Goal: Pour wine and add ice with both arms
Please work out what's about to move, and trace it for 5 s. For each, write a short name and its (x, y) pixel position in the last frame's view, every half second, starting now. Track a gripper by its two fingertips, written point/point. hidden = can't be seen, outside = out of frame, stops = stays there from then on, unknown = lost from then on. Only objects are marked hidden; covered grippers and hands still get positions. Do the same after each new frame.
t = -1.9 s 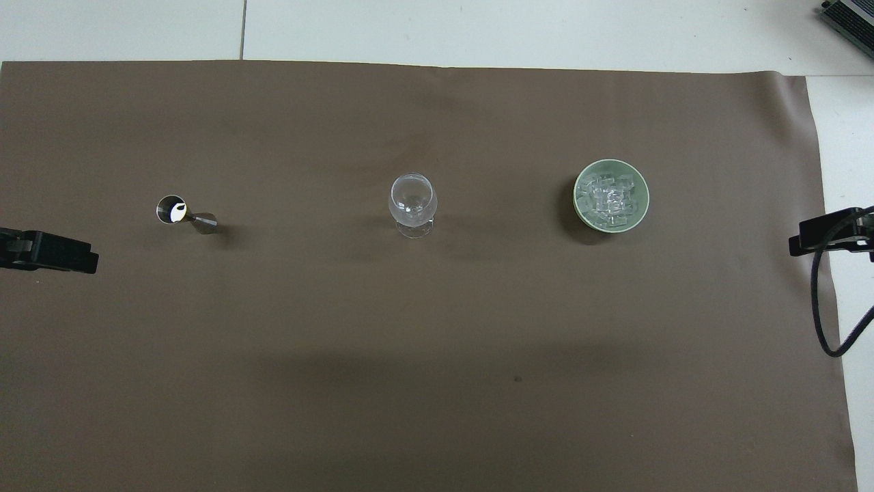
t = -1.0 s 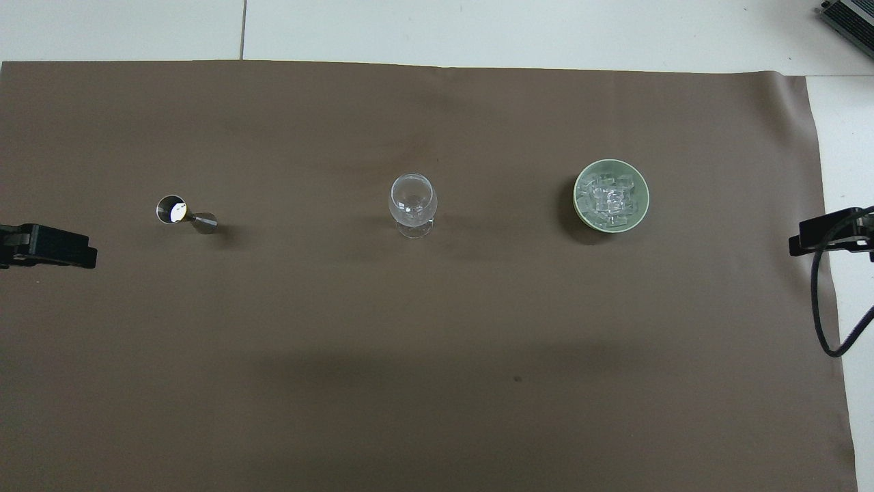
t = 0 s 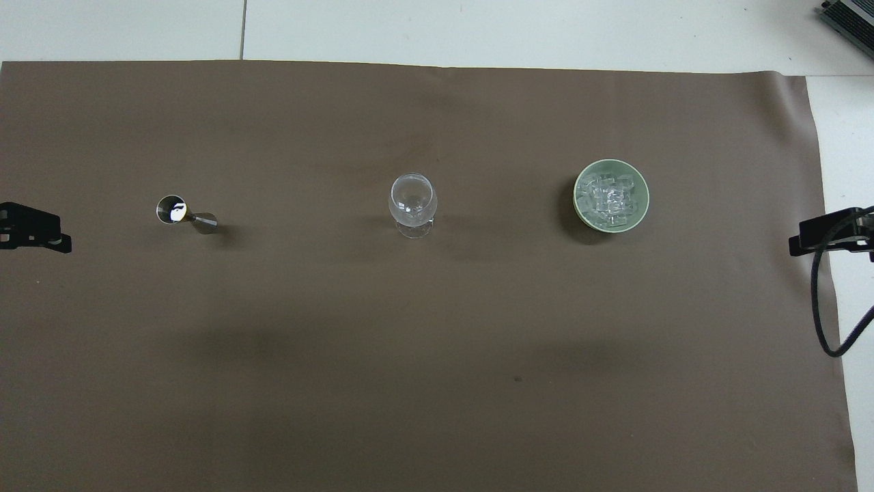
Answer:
robot's left gripper: (64, 245)/outside (58, 235)/(4, 273) (78, 215)/(51, 271) (88, 210)/(77, 266) (98, 204)/(98, 258) (125, 207)/(131, 255) (167, 208)/(174, 255) (181, 202)/(190, 248) (190, 198)/(199, 244) (189, 197)/(200, 243) (196, 201)/(205, 237)

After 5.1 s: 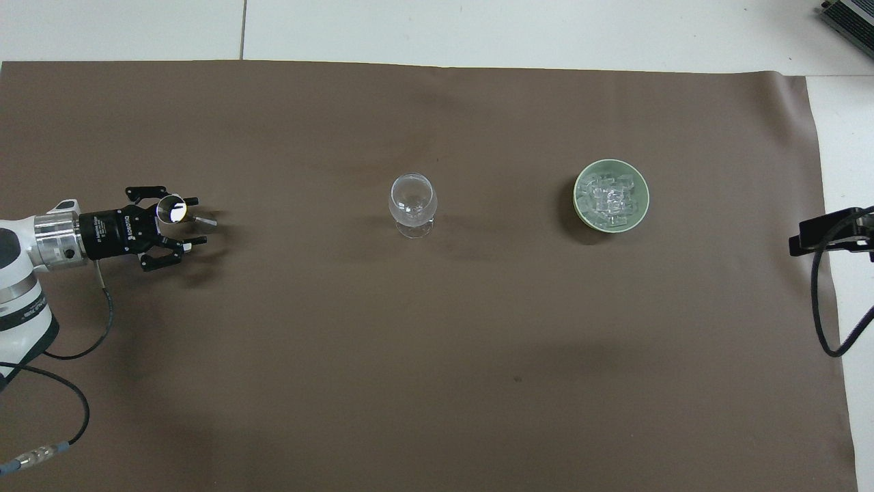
steel double-cone jigger: (187, 215) (187, 215) (187, 215) (187, 215) (188, 217) (188, 217) (188, 216) (186, 203) (202, 182) (225, 169) (260, 162)
robot's left gripper: (196, 201)/(205, 236) (197, 202)/(205, 234) (197, 204)/(204, 230) (198, 206)/(203, 228) (199, 210)/(203, 224) (199, 211)/(202, 222) (200, 211)/(202, 222) (195, 198)/(198, 209) (213, 176)/(216, 187) (238, 164)/(241, 176) (277, 153)/(281, 165)

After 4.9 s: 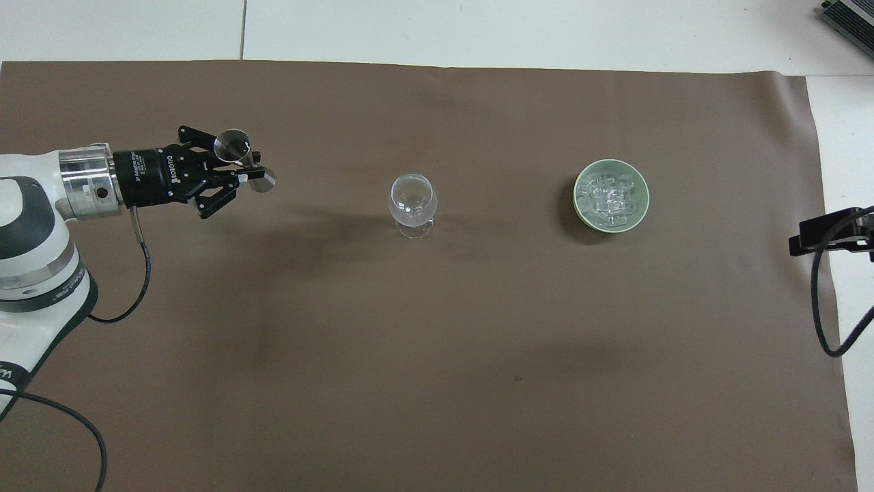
steel double-cone jigger: (246, 160) (295, 166) (328, 172) (349, 174) (361, 174) (363, 177) (371, 179) (369, 178) (369, 178) (367, 172) (371, 171)
robot's left gripper: (259, 156)/(263, 168) (312, 157)/(317, 169) (340, 170)/(345, 182) (355, 168)/(361, 181) (365, 168)/(371, 181) (365, 172)/(370, 185) (374, 173)/(378, 186) (371, 167)/(375, 181) (371, 166)/(375, 180) (371, 159)/(375, 173) (373, 158)/(376, 172)

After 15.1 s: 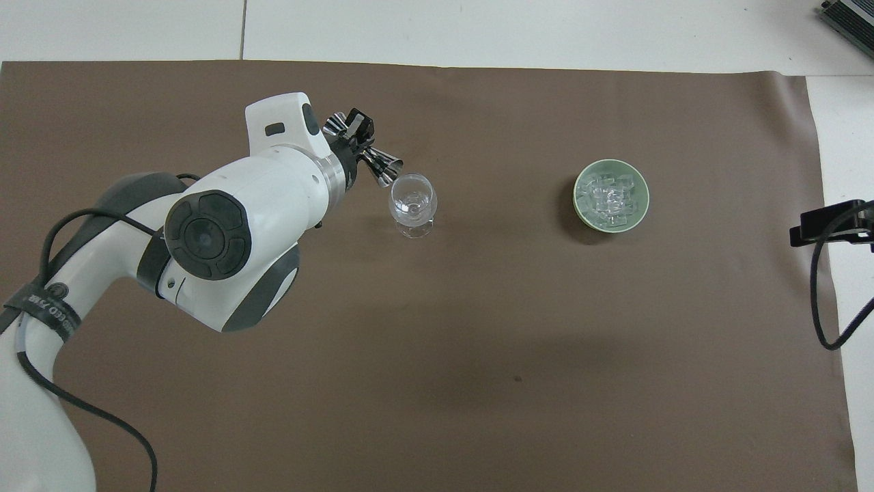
steel double-cone jigger: (366, 150) (370, 157) (366, 156) (335, 148) (284, 146) (229, 151) (211, 170) (191, 183) (183, 199) (182, 209) (181, 212)
robot's left gripper: (365, 136)/(359, 148) (368, 142)/(364, 155) (365, 143)/(363, 157) (340, 138)/(339, 153) (301, 143)/(301, 157) (240, 151)/(241, 165) (225, 168)/(226, 180) (206, 178)/(209, 190) (190, 189)/(194, 199) (196, 203)/(200, 213) (192, 205)/(197, 215)
robot's right gripper: (873, 243)/(797, 237) (870, 234)/(795, 228) (768, 212)/(702, 206) (709, 204)/(654, 199) (651, 190)/(602, 189) (644, 191)/(599, 191) (639, 191)/(602, 191) (635, 193)/(600, 192) (627, 195)/(602, 193) (619, 195)/(601, 194) (618, 195)/(606, 194)

